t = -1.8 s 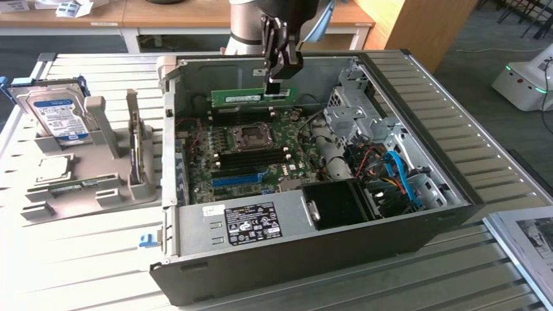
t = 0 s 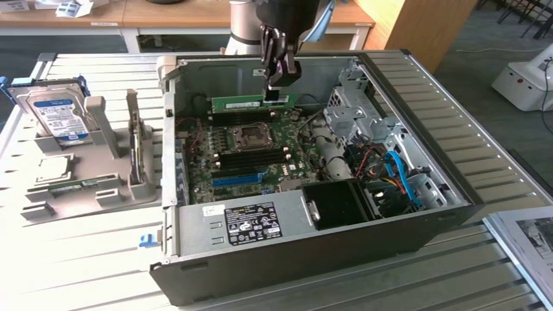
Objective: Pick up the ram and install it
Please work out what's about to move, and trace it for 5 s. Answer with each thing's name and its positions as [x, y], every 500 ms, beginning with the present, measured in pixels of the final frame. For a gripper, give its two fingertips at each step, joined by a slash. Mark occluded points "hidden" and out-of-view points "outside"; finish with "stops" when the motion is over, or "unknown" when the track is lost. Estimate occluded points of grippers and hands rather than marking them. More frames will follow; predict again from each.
green RAM stick: [253, 104] [253, 104] [253, 105] [253, 107] [252, 109] [252, 112] [251, 115] [250, 119] [250, 124] [249, 127] [249, 130]
black robot gripper: [272, 100]/[271, 97] [272, 100]/[271, 97] [272, 101]/[271, 98] [272, 104]/[271, 100] [271, 106]/[271, 103] [271, 109]/[270, 106] [270, 113]/[270, 110] [270, 117]/[269, 114] [270, 122]/[269, 118] [269, 125]/[268, 122] [268, 128]/[268, 124]

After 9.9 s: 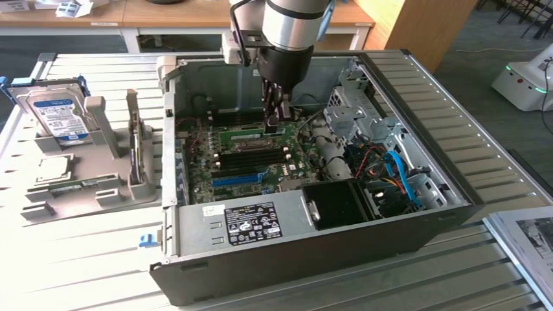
green RAM stick: [254, 135] [254, 135] [254, 136] [254, 137] [253, 140] [253, 142] [253, 145] [253, 147] stops
black robot gripper: [271, 133]/[270, 130] [271, 133]/[270, 130] [271, 134]/[270, 131] [270, 136]/[270, 133] [270, 139]/[270, 136] [270, 141]/[269, 137] [269, 143]/[269, 140] [269, 145]/[269, 142] stops

